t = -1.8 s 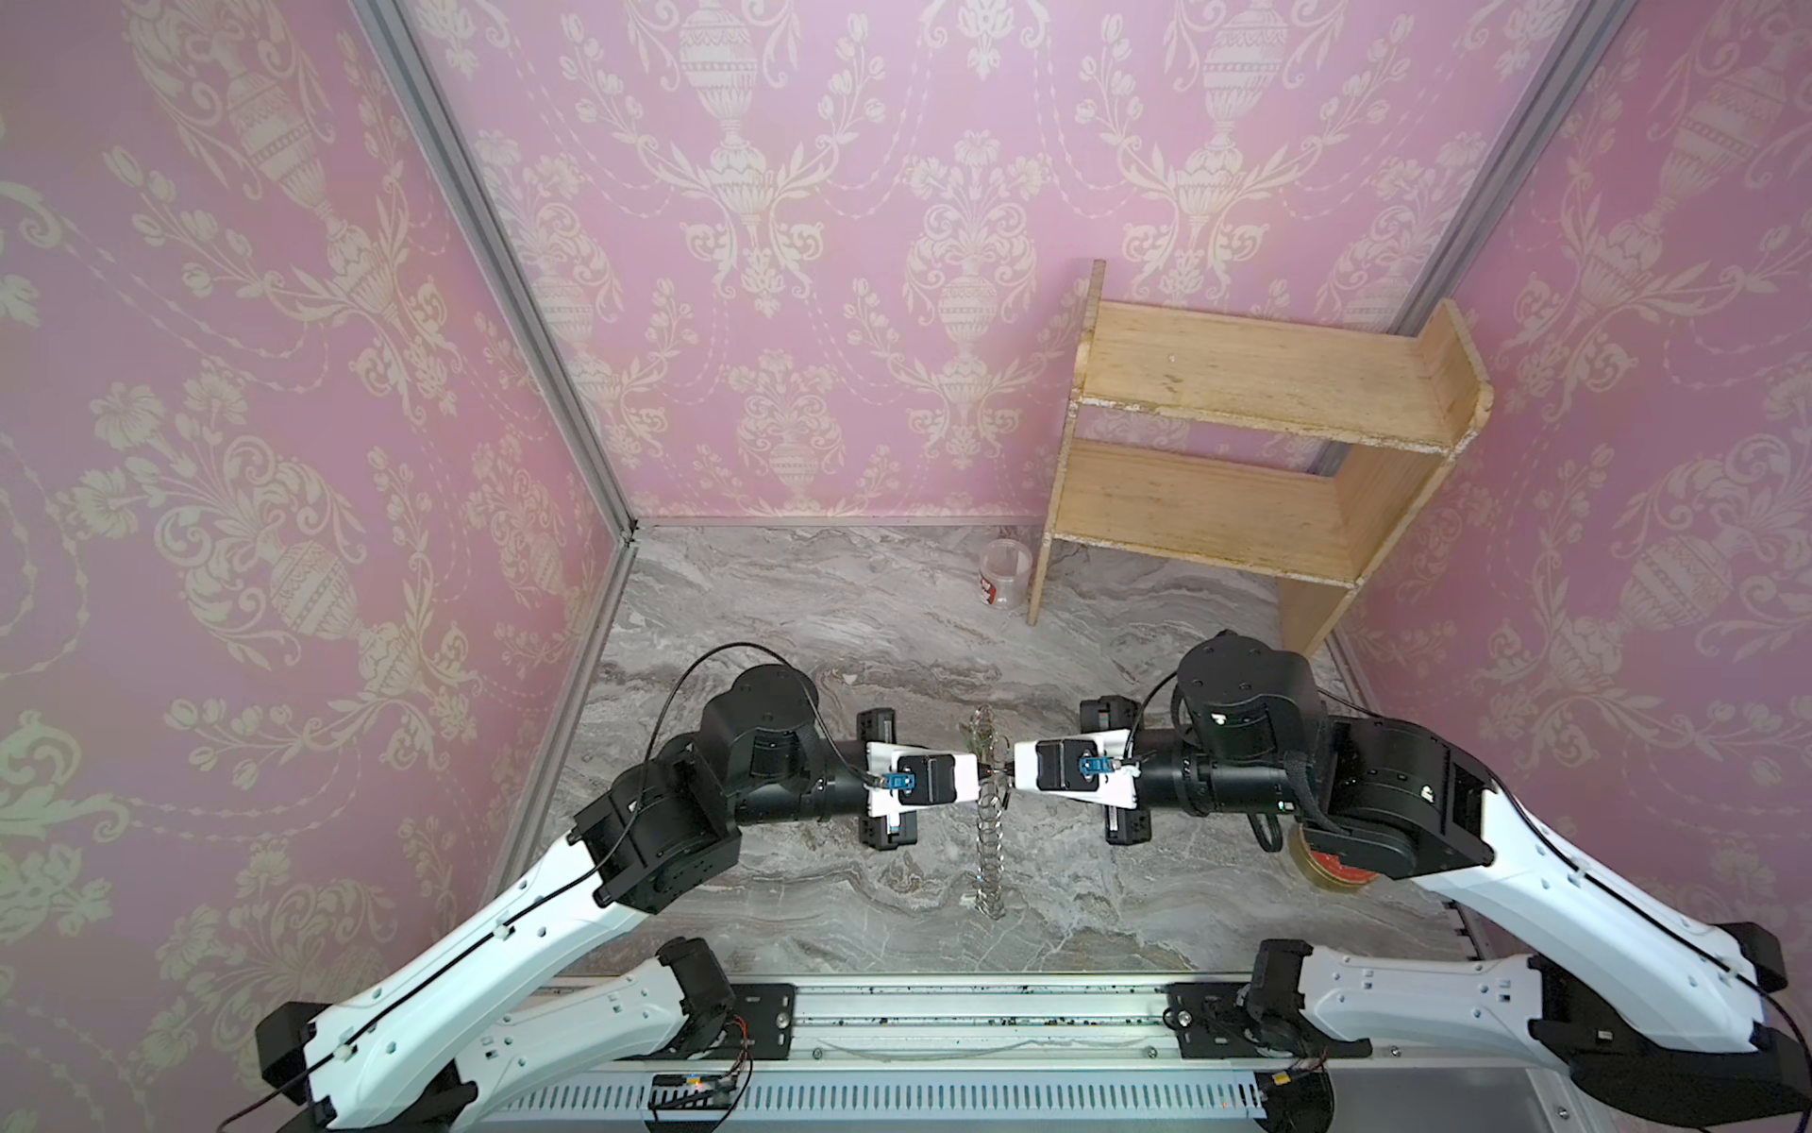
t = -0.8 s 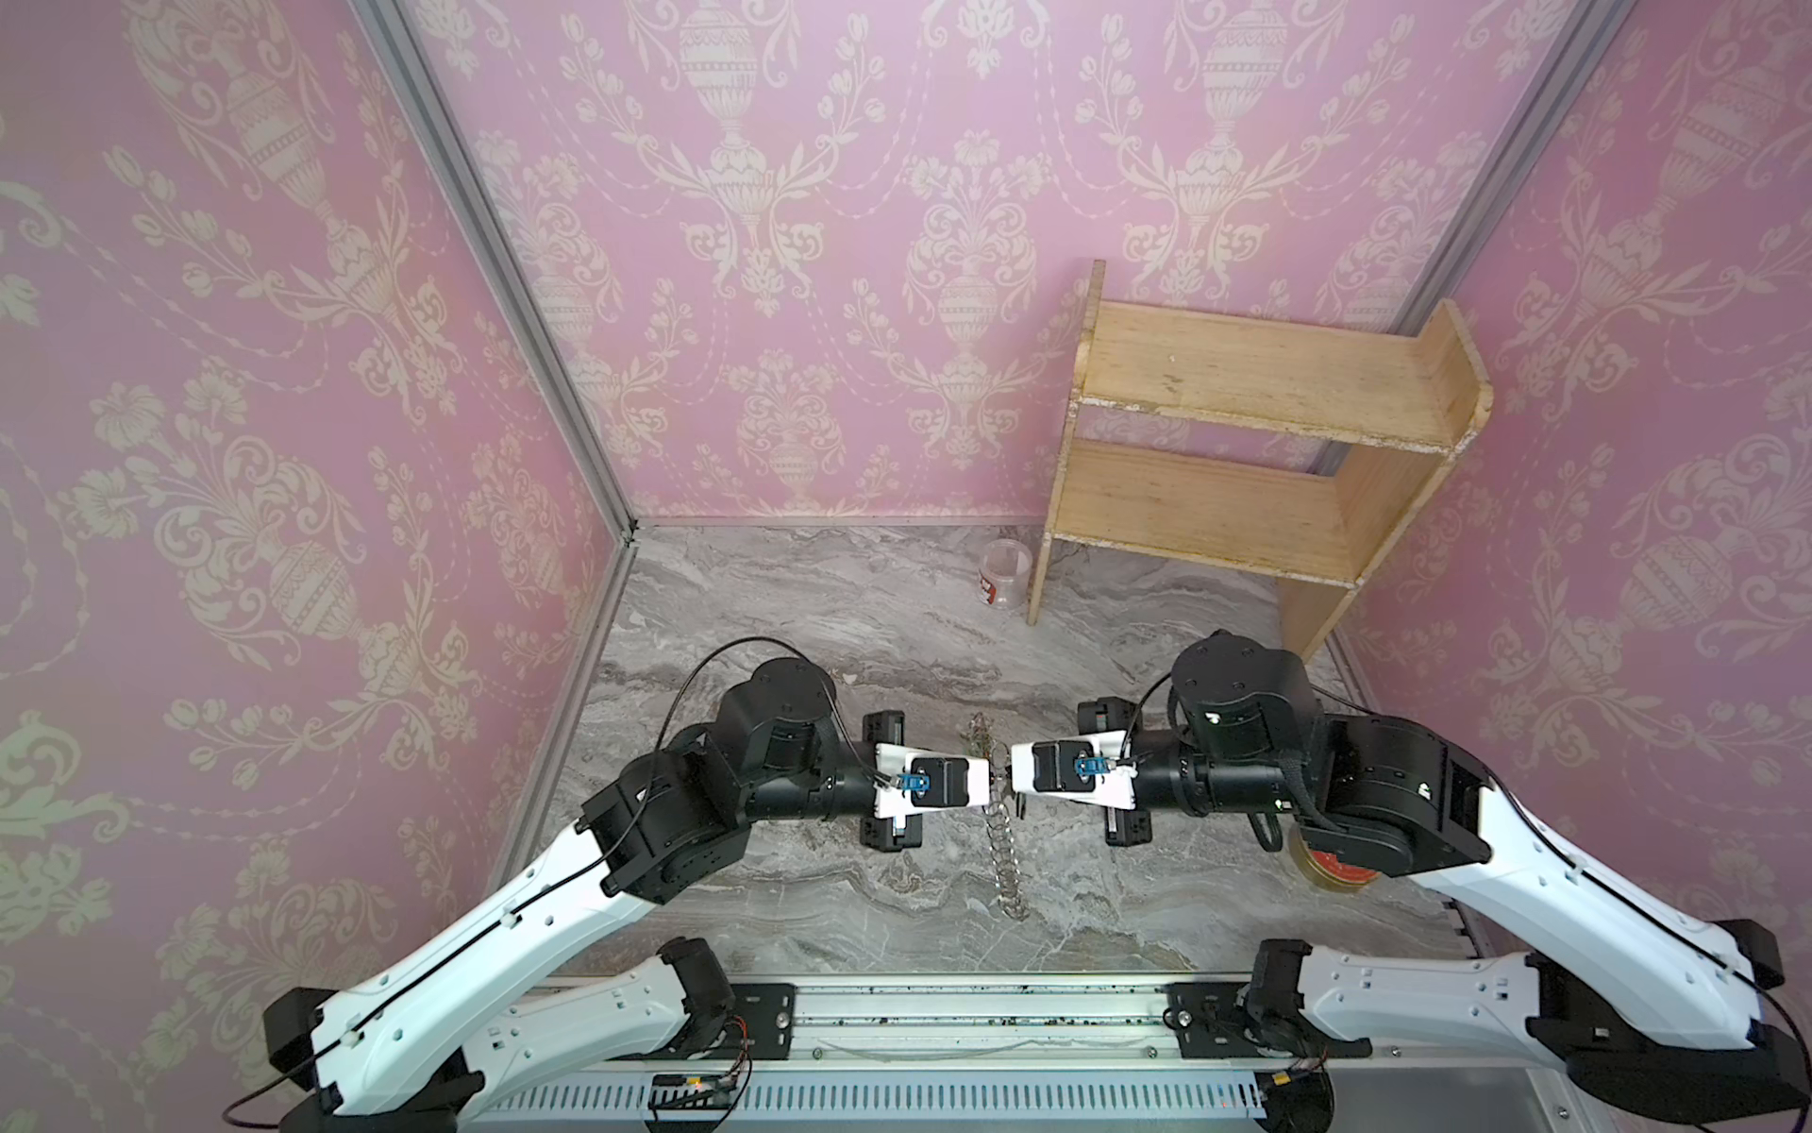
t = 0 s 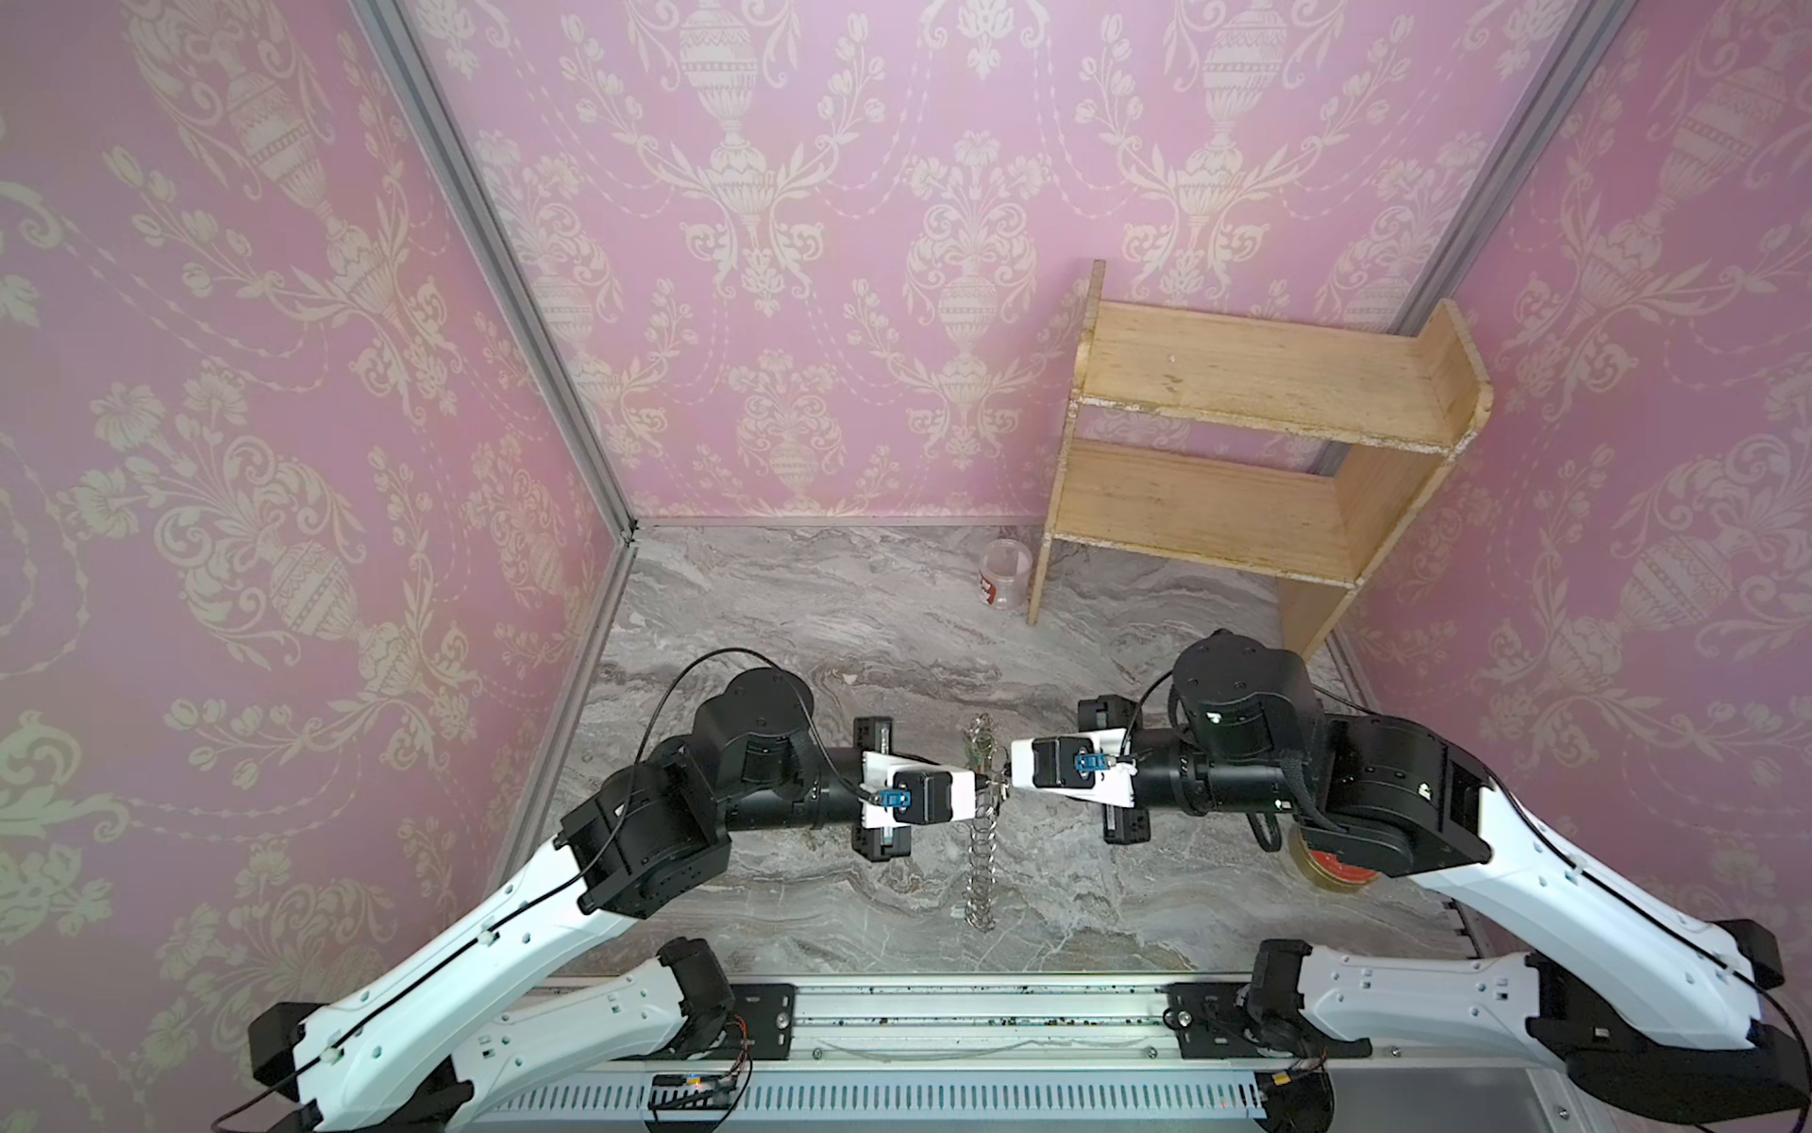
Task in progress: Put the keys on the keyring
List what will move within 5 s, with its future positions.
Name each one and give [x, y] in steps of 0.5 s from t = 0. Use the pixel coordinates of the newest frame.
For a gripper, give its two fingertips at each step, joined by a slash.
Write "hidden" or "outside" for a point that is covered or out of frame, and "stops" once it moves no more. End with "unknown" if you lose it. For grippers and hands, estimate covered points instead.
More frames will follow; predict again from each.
robot's left gripper: [985, 781]/[985, 782] [985, 773]/[986, 775] [994, 761]/[995, 763] [1005, 760]/[1005, 761] [1005, 762]/[1005, 763] [1006, 764]/[1006, 765] [1003, 761]/[1004, 770] [1007, 742]/[1009, 777] [1015, 759]/[1015, 779] stops
robot's right gripper: [1009, 767]/[1009, 767] [1010, 766]/[1010, 766] [1050, 784]/[1055, 731] [1033, 783]/[1035, 743] [1017, 776]/[1018, 752] [1018, 766]/[1018, 759] [1016, 765]/[1016, 763] [1018, 763]/[1018, 763] [1021, 766]/[1021, 766] [1022, 769]/[1022, 768] [1036, 780]/[1039, 737]

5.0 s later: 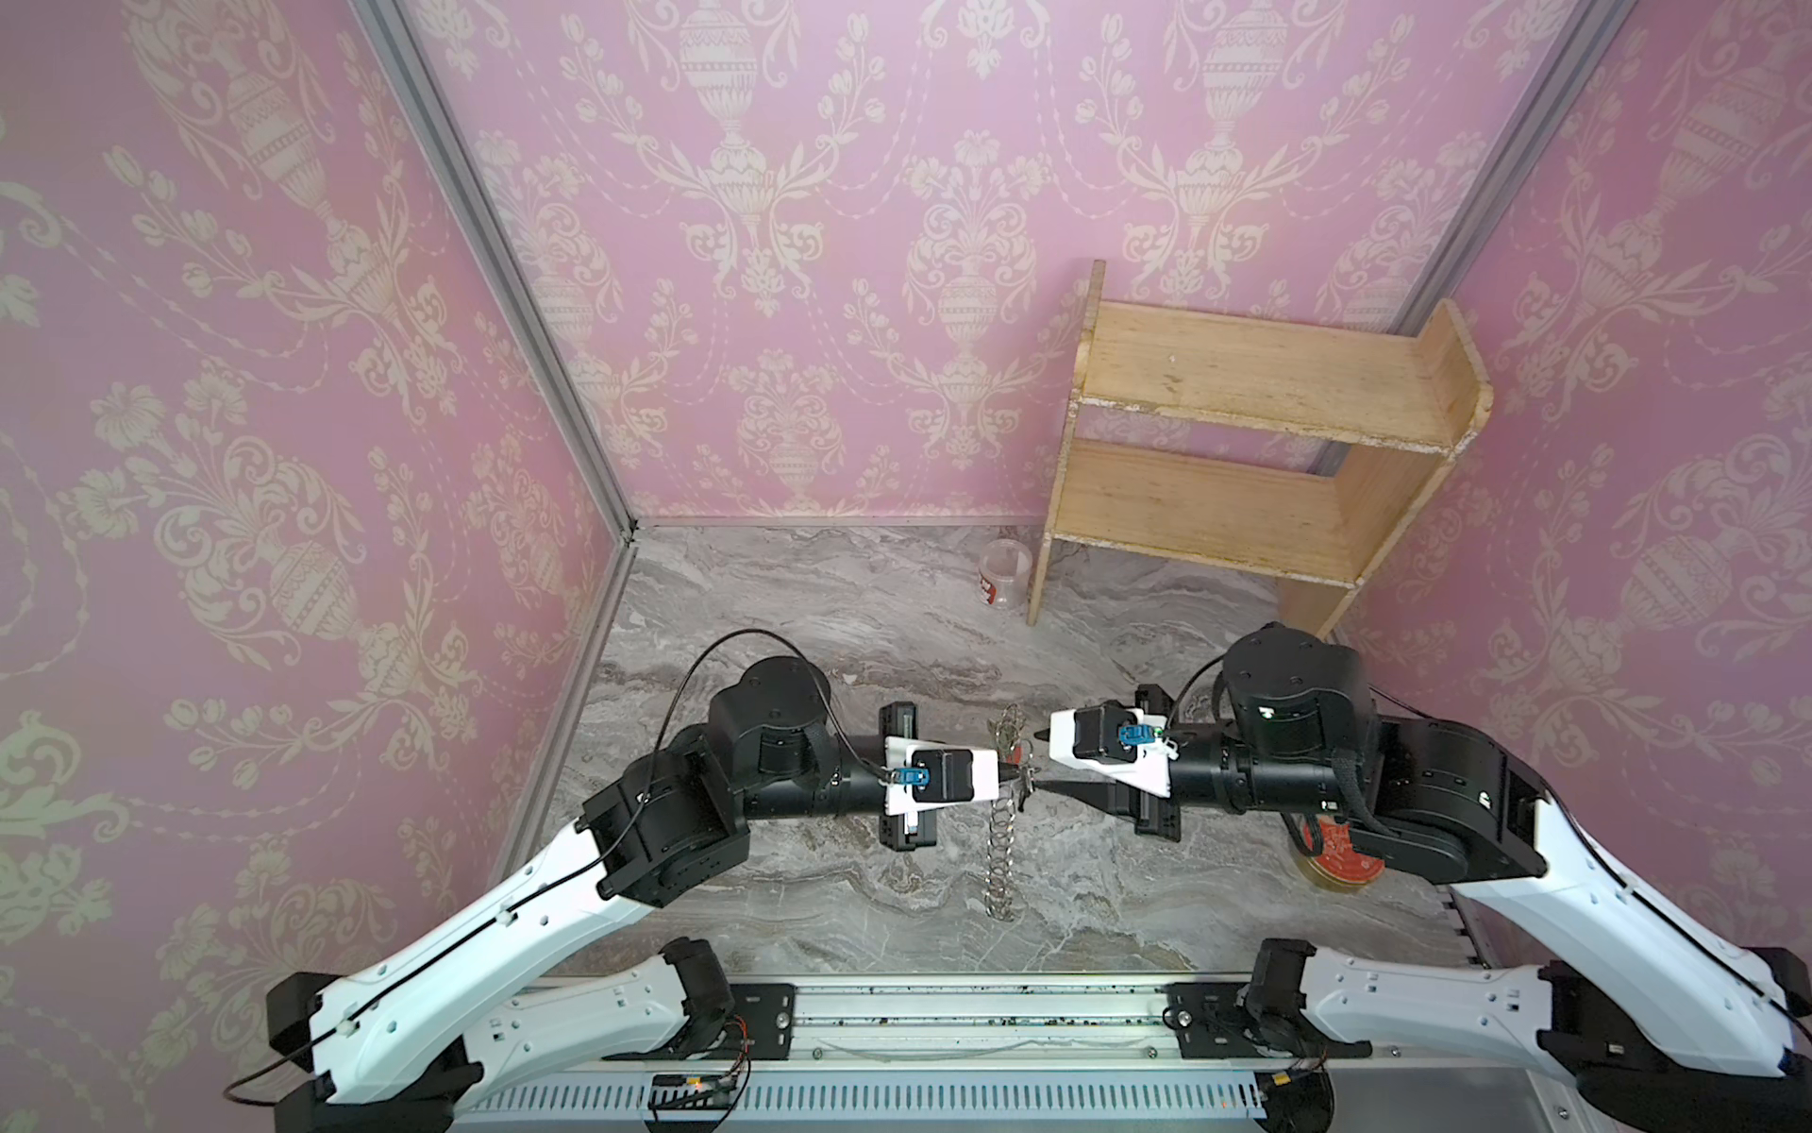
large metal keyring with small rings: [1002, 810] [1002, 804] [1002, 807] [1002, 804] [1000, 804] [1003, 800] [1004, 793] [999, 782] [987, 768] [998, 766] [1014, 767]
key with black tag: [1022, 787] [1022, 782] [1019, 779] [1022, 782] [1022, 782] [1021, 780] [1018, 771] [1011, 757] [1001, 738] [1014, 736] [1026, 741]
robot's left gripper: [1015, 770]/[1015, 772] [1013, 761]/[1013, 763] [1013, 762]/[1013, 763] [1013, 762]/[1013, 763] [1013, 761]/[1013, 763] [1014, 754]/[1015, 756] [1015, 746]/[1015, 747] [1008, 738]/[1008, 740] [994, 717]/[995, 718] [1017, 721]/[1017, 723] [1024, 716]/[1024, 717]
robot's right gripper: [1036, 780]/[1039, 737] [1042, 771]/[1045, 729] [1025, 773]/[1025, 752] [1031, 772]/[1031, 755] [1032, 763]/[1032, 762] [1034, 760]/[1034, 760] [1027, 751]/[1027, 751] [1007, 753]/[1008, 743] [1061, 769]/[1074, 707] [1047, 746]/[1054, 706] [1045, 747]/[1048, 718]

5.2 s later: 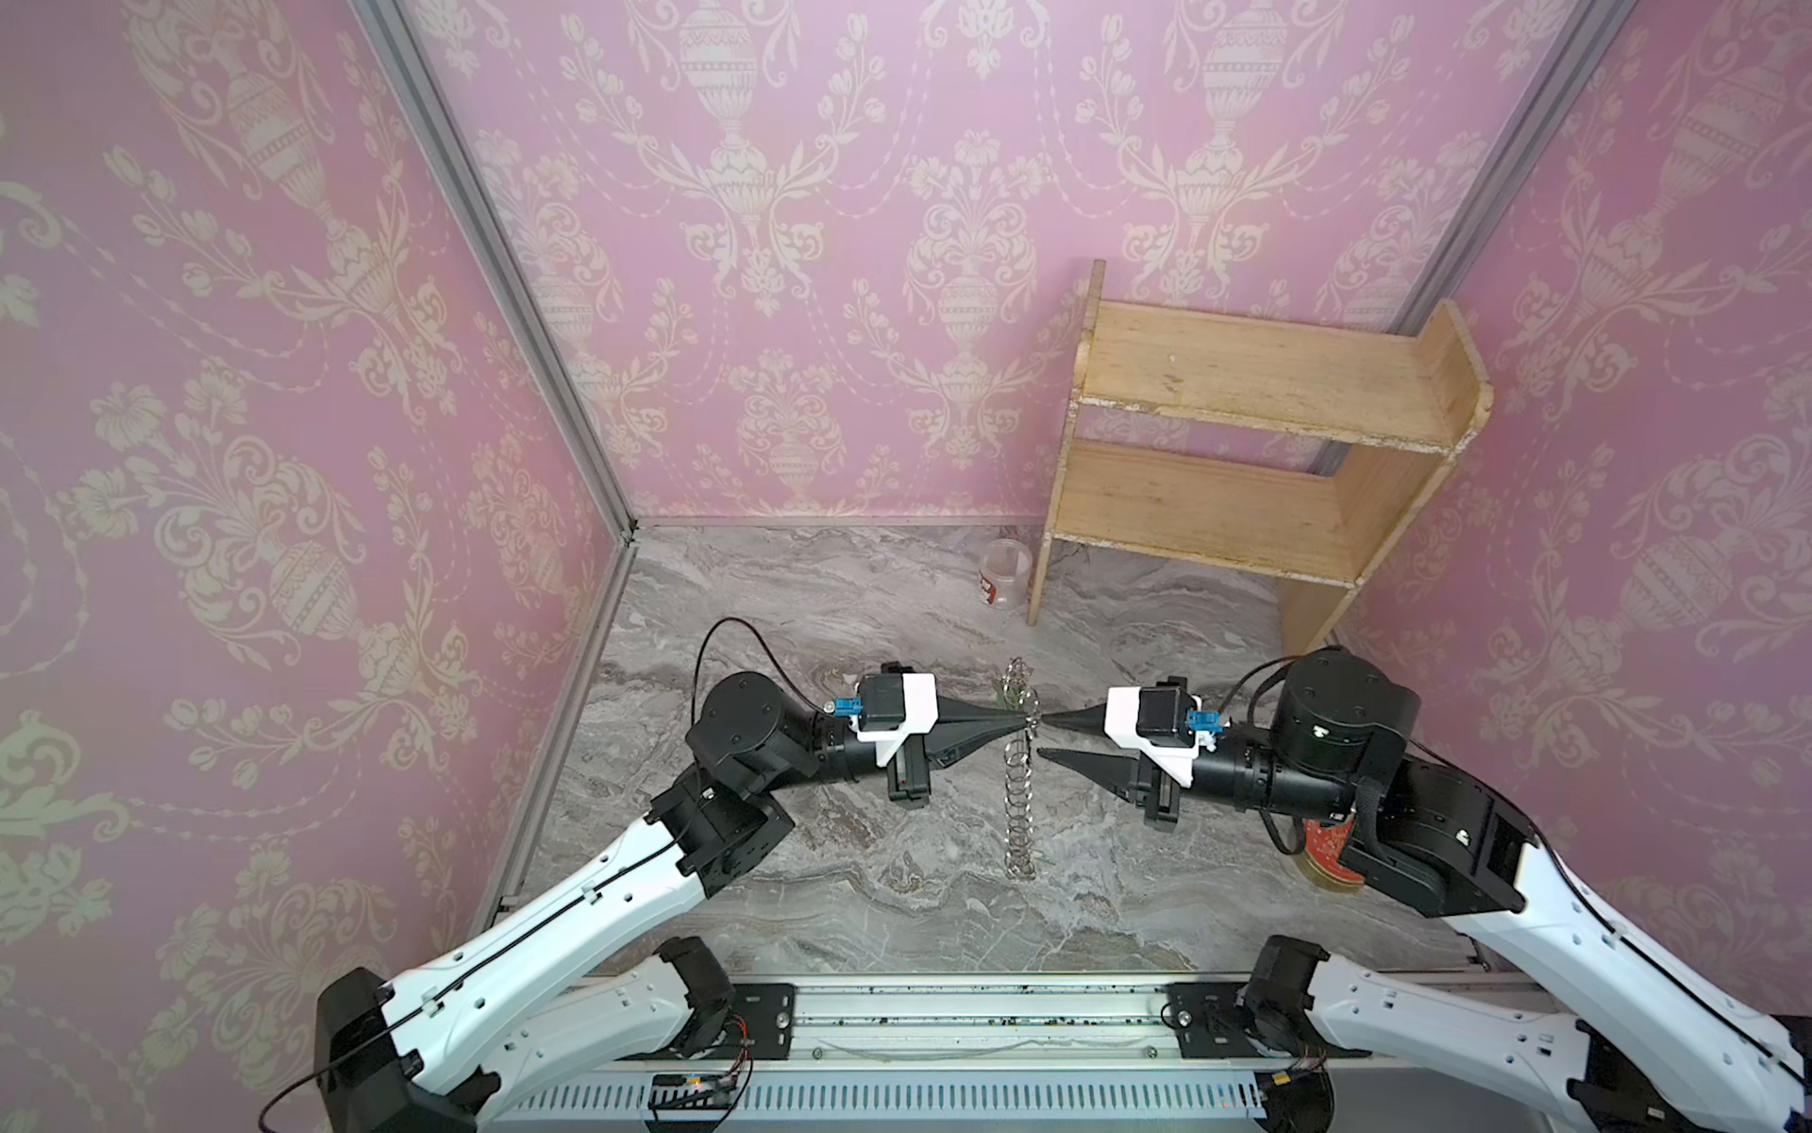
large metal keyring with small rings: [1019, 768] [1017, 780] [1019, 784] [1011, 777] [1013, 781] [1024, 774] [1022, 785] [1027, 794] stops
key with black tag: [1030, 742] [1031, 750] [1033, 756] [1031, 754] [1030, 756] [1049, 756] [1048, 772] stops
robot's left gripper: [1024, 718]/[1024, 720] [1025, 722]/[1025, 723] [1026, 727]/[1026, 729] [1026, 728]/[1026, 729] [1025, 729]/[1025, 731] [1017, 702]/[1022, 732] [1040, 735]/[1043, 768] [1038, 737]/[1041, 758] stops

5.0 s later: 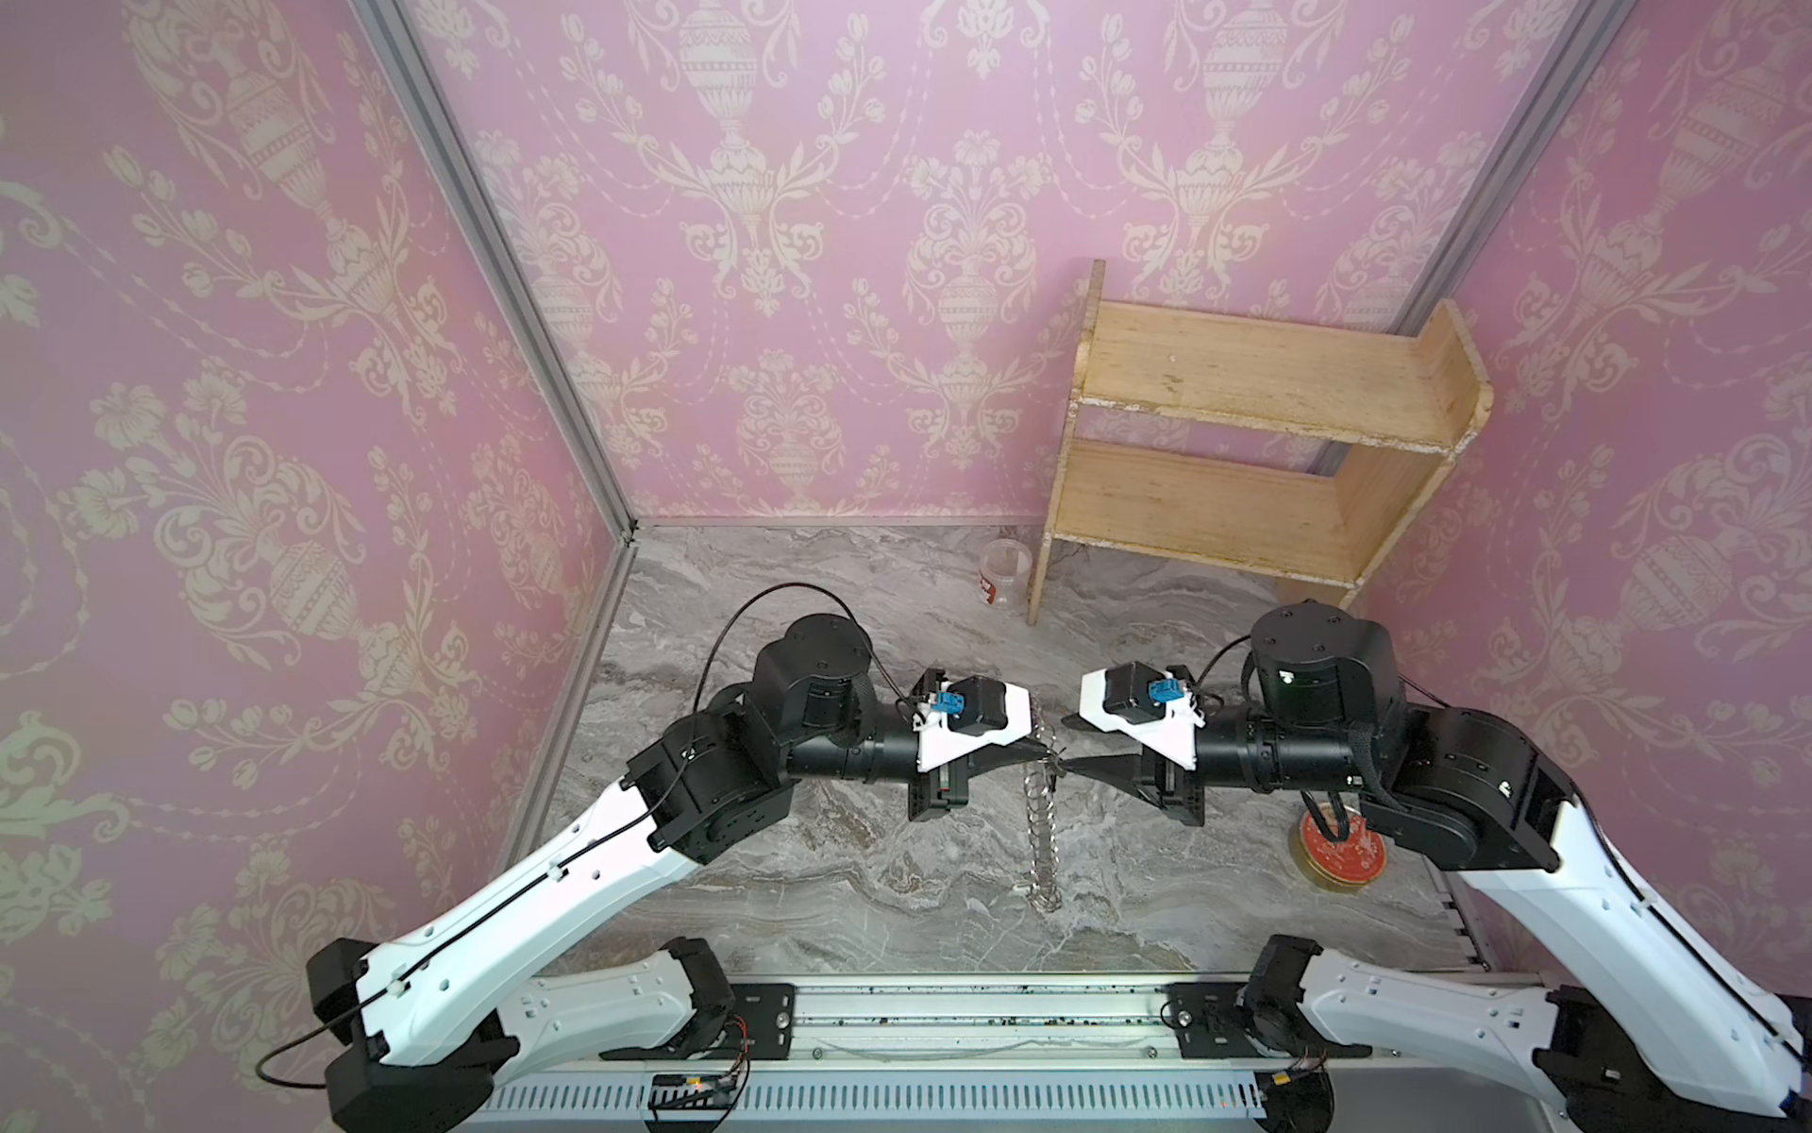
large metal keyring with small rings: [1039, 802] [1035, 796] [1030, 786] [1024, 772] [1017, 758] [1035, 740] [1052, 756] [1036, 754] [1024, 756] [1027, 771] [1032, 787]
key with black tag: [1053, 779] [1051, 773] [1048, 764] [1044, 750] [1040, 736] [1046, 720] [1061, 731] [1053, 728] [1051, 723] [1063, 747] [1066, 763]
robot's left gripper: [1043, 751]/[1043, 752] [1041, 748]/[1041, 750] [1043, 740]/[1043, 742] [1047, 723]/[1047, 724] [1043, 706]/[1043, 707] [1038, 685]/[1039, 686] [1044, 694]/[1044, 695] [1044, 693]/[1044, 694] [1044, 695]/[1044, 697] [1039, 682]/[1044, 721] [1047, 720]/[1050, 764]
robot's right gripper: [1061, 762]/[1065, 725] [1060, 754]/[1061, 740] [1063, 755]/[1063, 754] [1045, 745]/[1045, 744] [1039, 733]/[1040, 727] [1093, 763]/[1100, 719] [1072, 720]/[1081, 683] [1052, 711]/[1056, 691] [1051, 710]/[1051, 709] [1054, 725]/[1054, 724] [1058, 749]/[1058, 748]

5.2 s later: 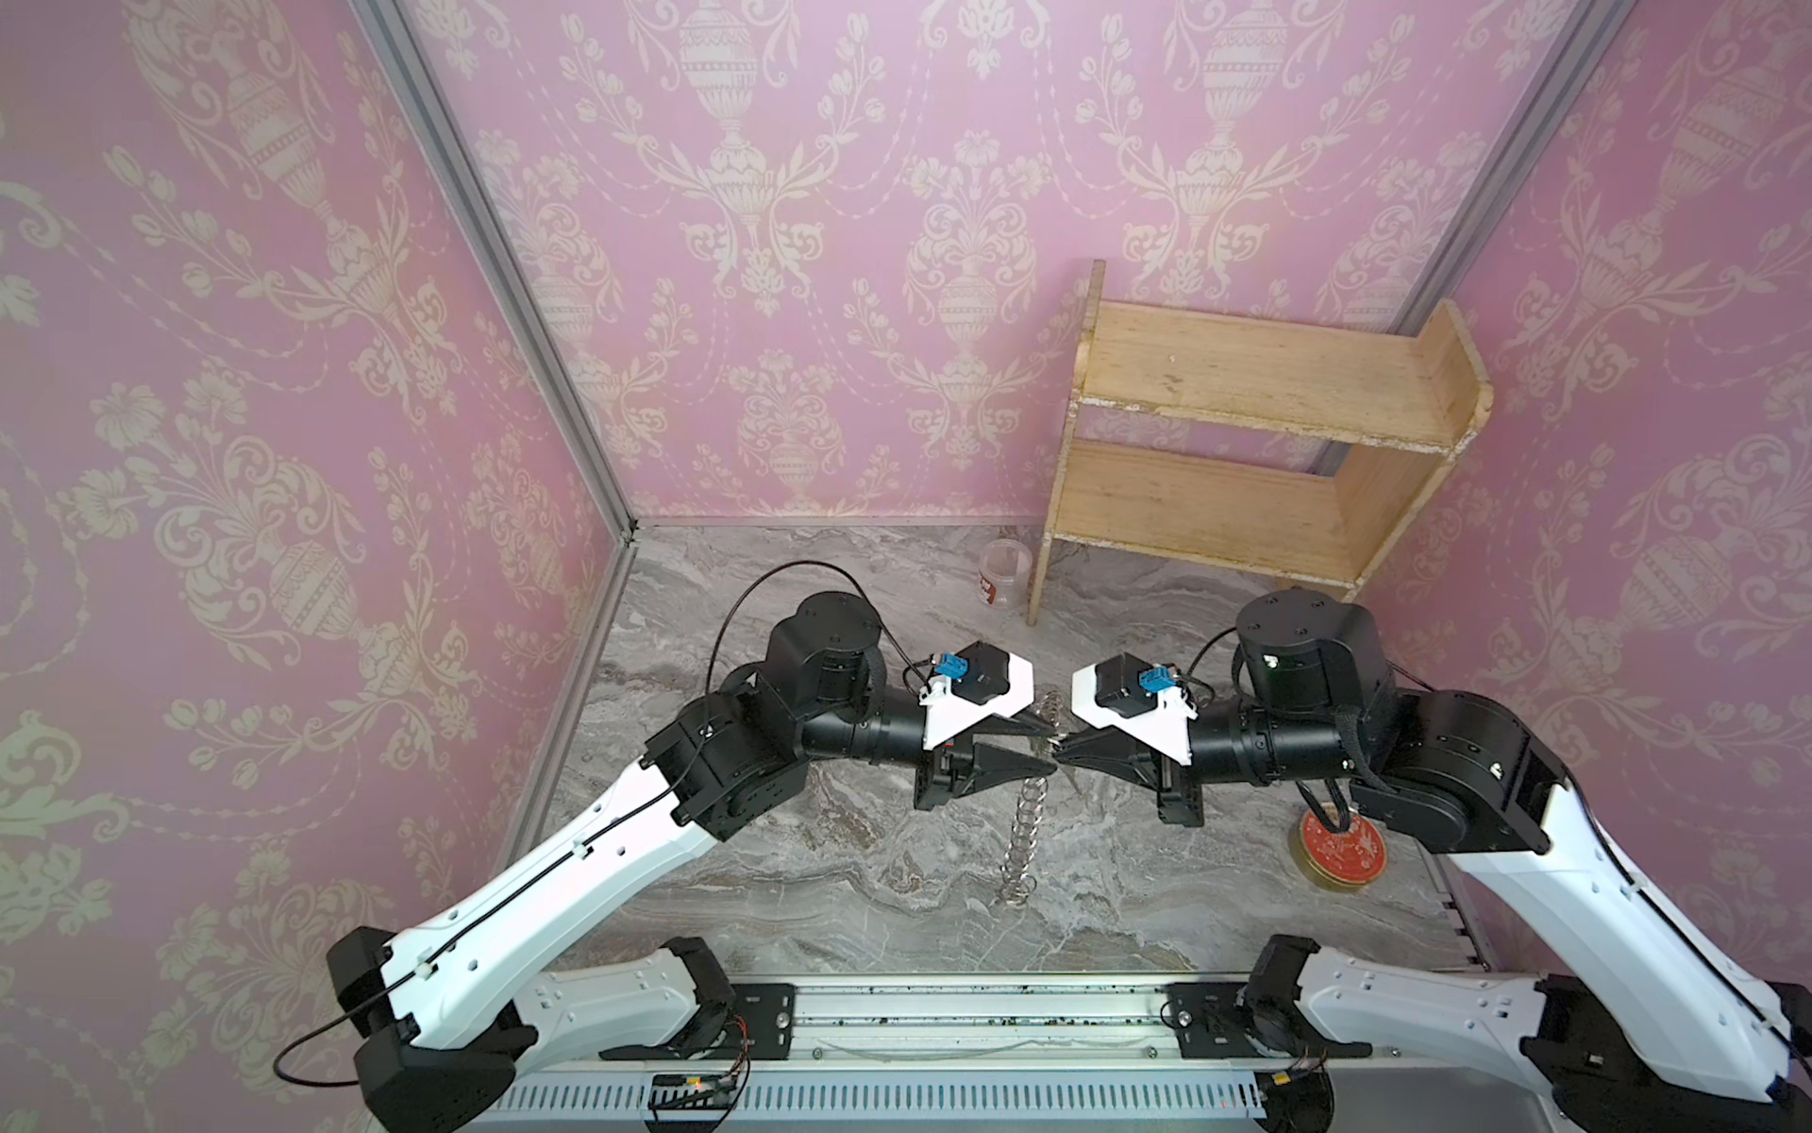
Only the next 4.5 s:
robot's left gripper: [1050, 732]/[1052, 767] [1055, 743]/[1055, 753] [1051, 725]/[1053, 753] [1059, 730]/[1060, 750] [1061, 744]/[1061, 746] [1055, 736]/[1056, 738] [1055, 733]/[1055, 734] [1055, 727]/[1055, 728] [1054, 730]/[1055, 732] [1059, 714]/[1059, 715]

